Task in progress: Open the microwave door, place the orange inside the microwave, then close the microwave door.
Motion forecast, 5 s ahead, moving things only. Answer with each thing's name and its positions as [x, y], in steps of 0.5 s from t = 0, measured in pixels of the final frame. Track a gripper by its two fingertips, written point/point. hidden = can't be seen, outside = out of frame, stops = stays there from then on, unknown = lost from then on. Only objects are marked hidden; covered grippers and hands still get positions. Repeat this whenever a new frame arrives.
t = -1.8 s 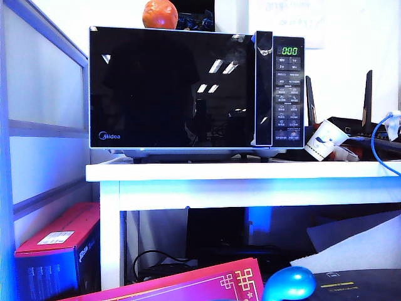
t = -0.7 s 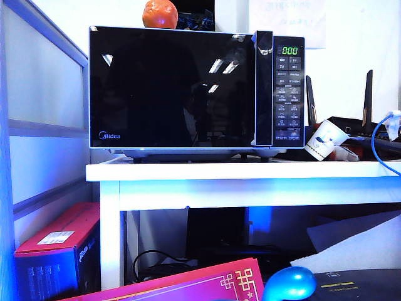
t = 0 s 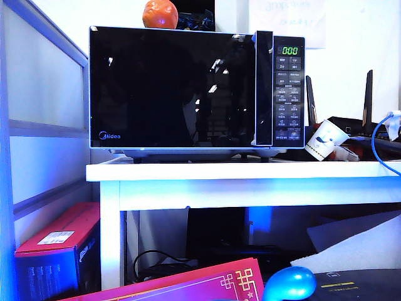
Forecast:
robot's left gripper: outside outside outside outside outside outside outside [146, 13]/[177, 6] [147, 16]/[178, 10] [150, 22]/[180, 15] [151, 25]/[181, 19]

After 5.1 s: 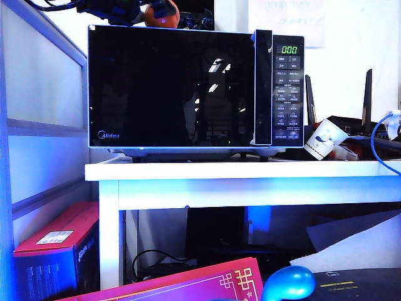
orange: [162, 14] [165, 13] [162, 2] hidden hidden hidden hidden hidden hidden hidden hidden
robot's left gripper: [154, 25]/[178, 19] [158, 24]/[181, 17] outside outside outside outside outside outside outside stops
robot's right gripper: outside outside outside outside outside [273, 8]/[273, 8] [264, 55]/[264, 55] [250, 59]/[283, 62] [246, 75]/[278, 78] [247, 70]/[274, 72] [253, 72]/[270, 74]

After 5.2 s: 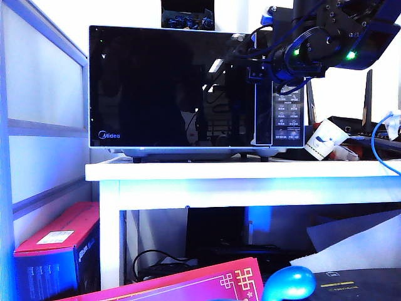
black microwave door: [180, 88] [180, 88] [180, 88] [180, 88] [180, 87] [181, 87] [181, 87] [179, 87] [176, 87] [172, 87] [169, 85]
robot's left gripper: outside outside outside outside outside outside outside outside outside [153, 16]/[176, 6] [153, 20]/[176, 12]
robot's right gripper: [253, 72]/[270, 74] [254, 59]/[271, 61] [254, 62]/[268, 63] [252, 62]/[267, 63] [245, 58]/[267, 60] [240, 55]/[268, 58] [237, 34]/[264, 39] [232, 33]/[258, 39] [227, 31]/[251, 37] [224, 30]/[247, 37] [212, 31]/[233, 39]

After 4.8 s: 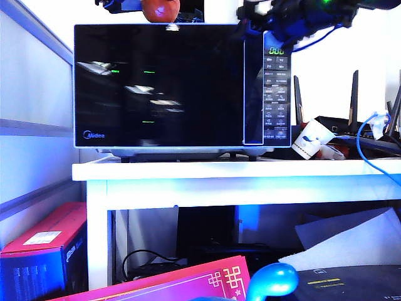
black microwave door: [169, 85] [168, 85] [171, 83] [175, 84] [177, 85] [177, 85] [177, 84] [177, 83] [178, 80] [178, 77] [178, 76]
robot's left gripper: [153, 16]/[176, 7] [154, 24]/[177, 16] [156, 24]/[178, 16] [156, 25]/[179, 16] [157, 25]/[180, 16] [158, 24]/[180, 16] [158, 24]/[181, 16] [156, 14]/[178, 3] [155, 8]/outside [156, 13]/[178, 0] [156, 25]/[178, 15]
robot's right gripper: [216, 32]/[238, 40] [213, 30]/[235, 39] [219, 26]/[243, 33] outside outside [283, 36]/[299, 34] [268, 55]/[282, 56] [266, 42]/[280, 43] [259, 22]/[272, 23] [255, 16]/[267, 18] [255, 12]/[266, 14]

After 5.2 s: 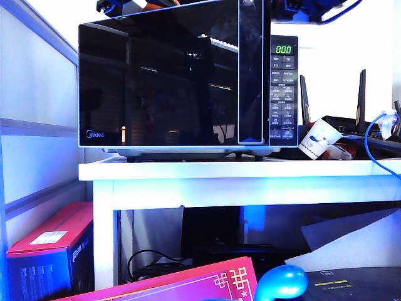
orange: [162, 10] [162, 12] [162, 13] [162, 13] hidden hidden hidden hidden hidden [165, 17] [176, 12]
black microwave door: [178, 76] [179, 76] [179, 76] [177, 75] [173, 72] [166, 70] [155, 68] [143, 68] [137, 68] [126, 68] [118, 68]
robot's left gripper: [155, 27]/[177, 18] [156, 28]/[178, 19] [157, 28]/[178, 18] [157, 27]/[178, 17] [153, 8]/outside [153, 10]/outside [153, 11]/outside [152, 19]/[174, 7] [151, 29]/[173, 20] [156, 33]/[176, 22] [174, 24]/[187, 0]
robot's right gripper: [262, 9]/[274, 11] outside [296, 21]/[310, 20] [262, 30]/[274, 30] [242, 19]/[252, 22] [218, 6]/[227, 12] outside outside outside outside outside

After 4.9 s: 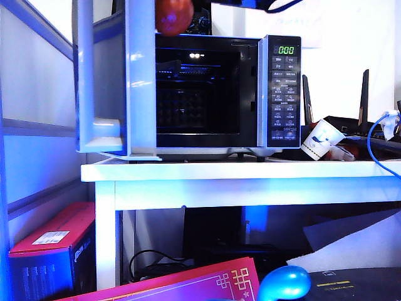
orange: [174, 16] [182, 4] [185, 0] [184, 0] [185, 0] hidden hidden hidden [198, 0] [212, 5] [214, 29]
black microwave door: [117, 68] [121, 68] [122, 68] [121, 68] [121, 68] [121, 68] [120, 68] [124, 68] [132, 68] [134, 68] [128, 68]
robot's left gripper: [168, 28]/[184, 8] [178, 20]/outside [184, 11]/outside [188, 4]/outside outside outside outside [190, 1]/outside [186, 15]/outside [176, 26]/outside [170, 28]/[181, 13]
robot's right gripper: outside outside outside outside outside outside outside outside outside outside [194, 27]/[220, 28]

